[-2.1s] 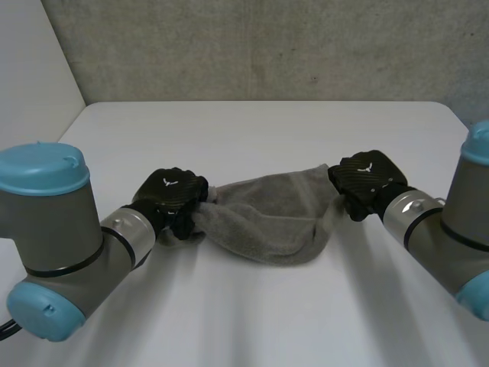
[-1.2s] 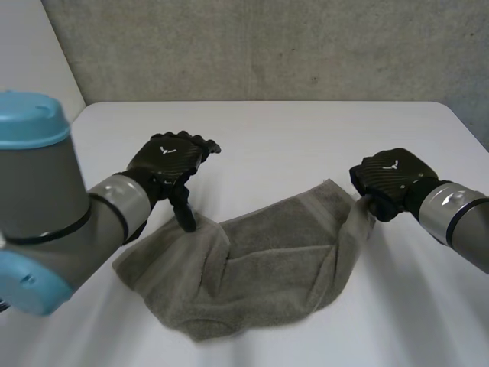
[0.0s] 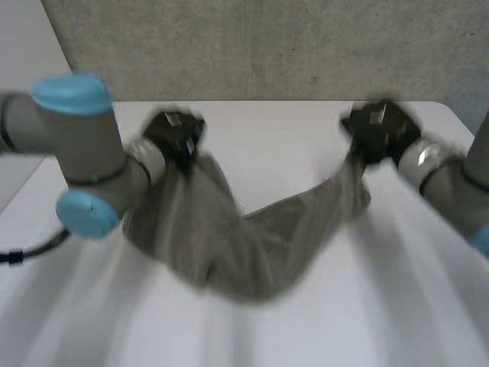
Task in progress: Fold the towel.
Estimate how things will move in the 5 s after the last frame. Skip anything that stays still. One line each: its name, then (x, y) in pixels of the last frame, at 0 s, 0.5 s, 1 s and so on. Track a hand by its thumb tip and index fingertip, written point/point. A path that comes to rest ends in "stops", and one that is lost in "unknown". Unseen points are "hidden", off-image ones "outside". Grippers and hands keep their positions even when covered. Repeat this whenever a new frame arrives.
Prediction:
grey towel: (241, 226) (244, 76) (240, 194) (246, 198) (251, 209) (251, 212) (248, 209) (243, 201) (244, 204) (246, 219) (248, 215)
left robot hand: (186, 168)/(197, 151) (147, 144)/(157, 122) (139, 247)/(154, 224) (115, 229)/(125, 209) (100, 223)/(110, 204) (100, 223)/(110, 204) (98, 220)/(108, 201) (93, 214)/(103, 193) (83, 213)/(94, 190) (114, 216)/(124, 197) (120, 200)/(130, 174)
right robot hand: (365, 161)/(351, 141) (364, 126)/(343, 103) (363, 249)/(338, 223) (388, 235)/(355, 198) (382, 251)/(353, 186) (386, 291)/(352, 223) (393, 293)/(363, 236) (411, 240)/(391, 213) (447, 209)/(419, 181) (399, 217)/(377, 200) (398, 206)/(381, 184)

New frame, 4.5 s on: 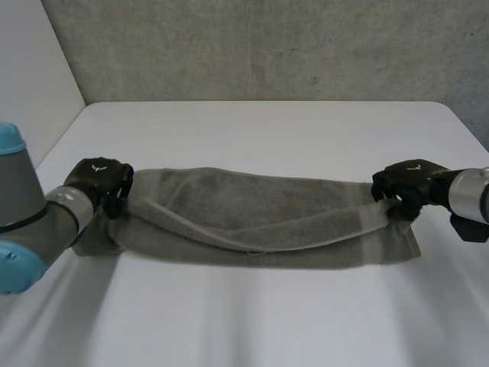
grey towel: (246, 219) (248, 215) (249, 212) (251, 209) (251, 207) (251, 205) (251, 204) (254, 204) (277, 206) (317, 212) (266, 213)
left robot hand: (114, 216)/(124, 197) (120, 200)/(130, 174) (127, 184)/(136, 151) (134, 168)/(141, 128) (135, 179)/(145, 142) (135, 190)/(149, 155) (132, 204)/(148, 173) (117, 225)/(133, 203) (121, 224)/(135, 196) (120, 191)/(132, 154) (143, 188)/(157, 148)
right robot hand: (399, 217)/(377, 200) (398, 206)/(381, 184) (398, 196)/(384, 168) (397, 185)/(387, 153) (391, 198)/(376, 159) (384, 211)/(364, 165) (382, 227)/(359, 179) (400, 242)/(382, 210) (440, 217)/(427, 191) (487, 196)/(481, 171) (227, 230)/(200, 198)

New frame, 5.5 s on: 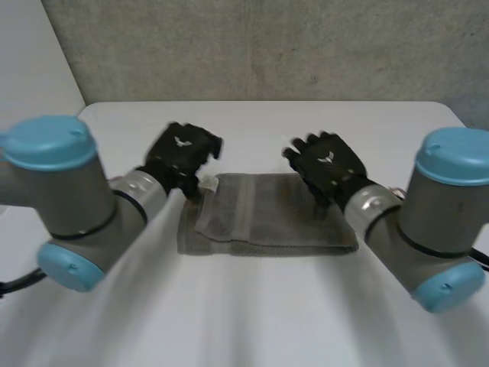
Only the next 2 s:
left robot hand: (196, 200)/(216, 157) (197, 209)/(218, 169) (197, 219)/(220, 182) (198, 226)/(221, 191) (196, 223)/(219, 189)
right robot hand: (319, 216)/(286, 153) (332, 228)/(306, 176) (346, 240)/(326, 199) (358, 246)/(343, 215) (366, 232)/(350, 205)

